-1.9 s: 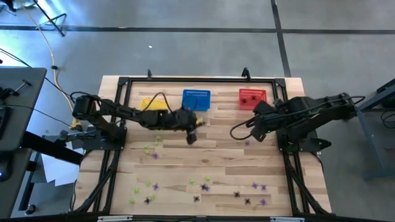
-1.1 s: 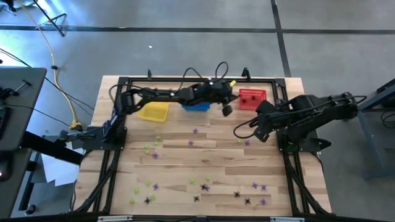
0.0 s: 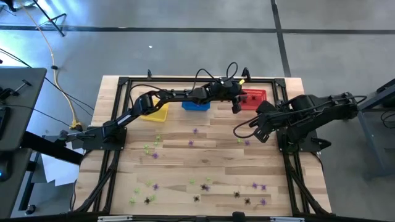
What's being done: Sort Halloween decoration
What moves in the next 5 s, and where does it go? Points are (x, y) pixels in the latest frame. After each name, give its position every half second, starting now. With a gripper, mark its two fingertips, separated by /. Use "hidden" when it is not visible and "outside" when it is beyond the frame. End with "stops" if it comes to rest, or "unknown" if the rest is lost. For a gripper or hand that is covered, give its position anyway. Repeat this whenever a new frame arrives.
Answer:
robot's left gripper: (247, 94)/(247, 97) (244, 99)/(244, 103) (215, 129)/(214, 132) (197, 133)/(197, 136) (195, 129)/(195, 131) (196, 129)/(197, 131) (196, 130)/(196, 133) (195, 130)/(195, 130) (195, 129)/(195, 129) (195, 127)/(195, 127) (192, 130)/(192, 131)
robot's right gripper: (258, 125)/(262, 121) (258, 125)/(262, 121) (261, 128)/(265, 124) (258, 136)/(261, 131) stops

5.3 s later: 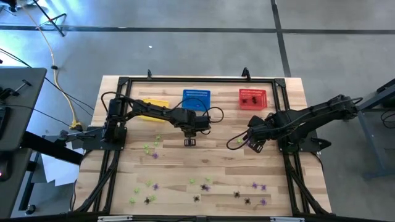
robot's left gripper: (193, 128)/(193, 132) (194, 127)/(194, 133) (193, 128)/(194, 132) (193, 129)/(193, 129) (195, 127)/(195, 127) (194, 125)/(194, 125) (199, 107)/(199, 107) (192, 91)/(192, 91) (194, 96)/(195, 96) (195, 95)/(196, 98) (193, 129)/(194, 132)

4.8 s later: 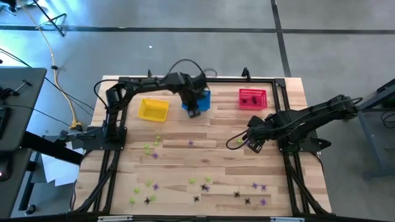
robot's left gripper: (194, 110)/(195, 113) (193, 135)/(193, 139) (189, 140)/(190, 144) (191, 142)/(191, 145) (190, 143)/(190, 147) (189, 144)/(189, 144) (191, 142)/(191, 142) (191, 122)/(191, 122) (193, 103)/(193, 103) (192, 99)/(193, 102) (180, 106)/(182, 110)

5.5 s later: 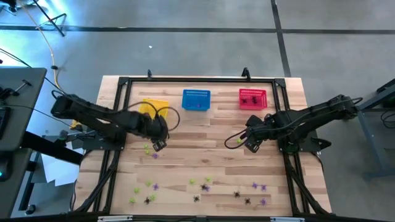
robot's left gripper: (159, 132)/(161, 135) (157, 137)/(160, 141) (157, 133)/(160, 138) (157, 135)/(160, 139) (159, 138)/(160, 139) (164, 133)/(164, 133) (152, 113)/(152, 113) (153, 110)/(153, 110) (153, 107)/(155, 111) (175, 112)/(177, 116) (189, 144)/(189, 149)

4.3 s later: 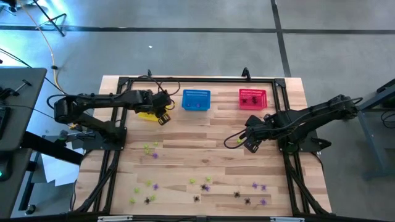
robot's left gripper: (162, 107)/(165, 111) (185, 128)/(186, 133) (192, 162)/(192, 167) (192, 177)/(192, 182) (191, 180)/(190, 185) (192, 176)/(191, 181) (193, 180)/(193, 183) (193, 178)/(193, 178) (191, 176)/(191, 176) (189, 162)/(189, 162) (170, 115)/(170, 115)

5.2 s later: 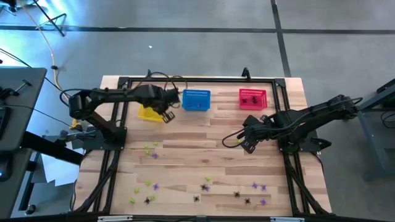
robot's left gripper: (162, 108)/(162, 108) (153, 107)/(154, 107) (158, 106)/(160, 108) (191, 143)/(192, 147) (174, 169)/(175, 172) (160, 180)/(163, 187) (153, 181)/(157, 189) (155, 185)/(156, 187) (159, 185)/(160, 185) (176, 155)/(176, 155) (193, 111)/(193, 111)

